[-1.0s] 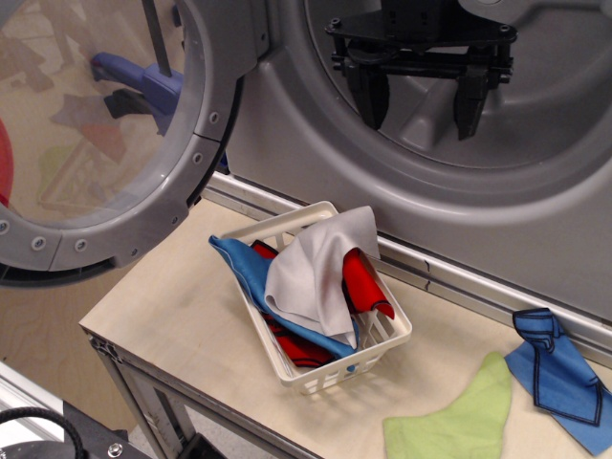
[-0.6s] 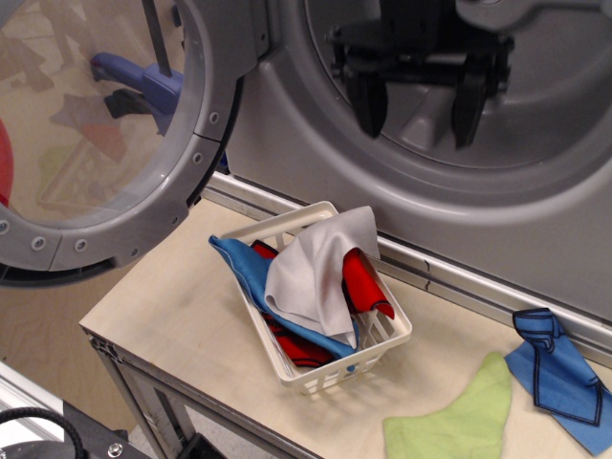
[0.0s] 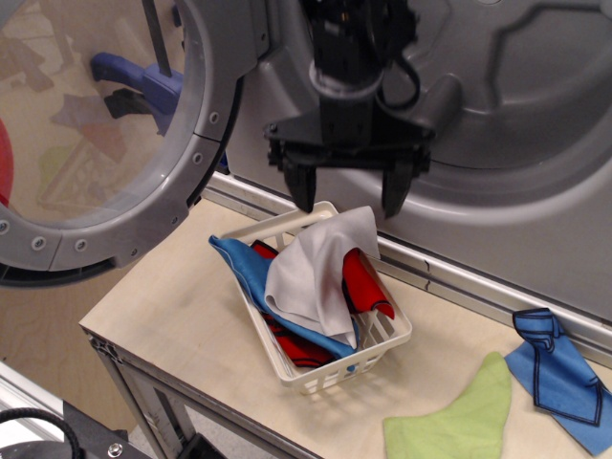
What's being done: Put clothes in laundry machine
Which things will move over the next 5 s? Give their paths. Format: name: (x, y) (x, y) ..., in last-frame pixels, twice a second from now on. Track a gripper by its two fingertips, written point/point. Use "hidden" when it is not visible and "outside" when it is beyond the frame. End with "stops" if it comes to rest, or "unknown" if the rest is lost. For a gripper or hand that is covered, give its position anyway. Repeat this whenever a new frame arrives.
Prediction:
light grey cloth: (318, 274) (318, 275) (318, 276) (315, 281) (312, 286) (300, 252) (289, 218) (371, 126) (443, 90) (459, 85) (457, 86)
small red cloth: (361, 282) (361, 283) (360, 286) (349, 288) (338, 290) (329, 254) (320, 218) (402, 124) (473, 93) (492, 87) (493, 82)
plain blue cloth: (282, 296) (282, 296) (282, 296) (282, 298) (282, 299) (289, 276) (296, 253) (338, 263) (346, 267) stops
white laundry basket: (317, 300) (317, 300) (317, 300) (317, 300) (317, 300) (310, 298) (304, 296) stops
red shirt with black logo: (292, 311) (292, 311) (292, 311) (291, 311) (291, 312) (286, 309) (281, 306) stops
black robot gripper: (305, 210)/(390, 217) (301, 265)/(382, 268) (294, 285)/(371, 282) (284, 290)/(360, 287) (274, 296)/(350, 292) (285, 252)/(334, 250) (296, 208)/(318, 208) (376, 112)/(398, 110) (449, 80)/(472, 80) (462, 77)/(501, 77) (451, 77)/(516, 77)

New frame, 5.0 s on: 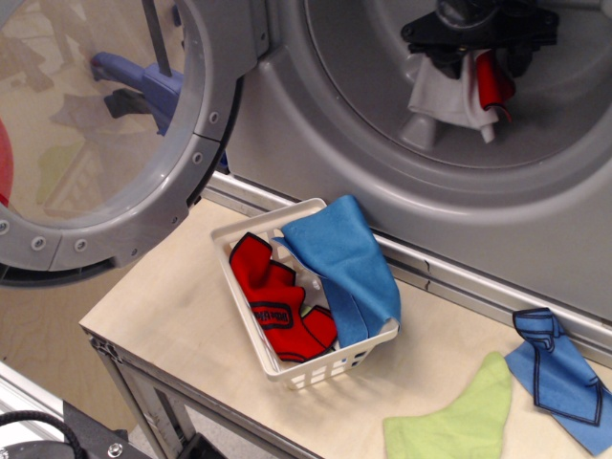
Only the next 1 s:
small red cloth: (493, 82) (485, 114) (484, 120)
black robot gripper: (451, 77)/(516, 77) (423, 93)/(501, 84) (381, 145)/(466, 141)

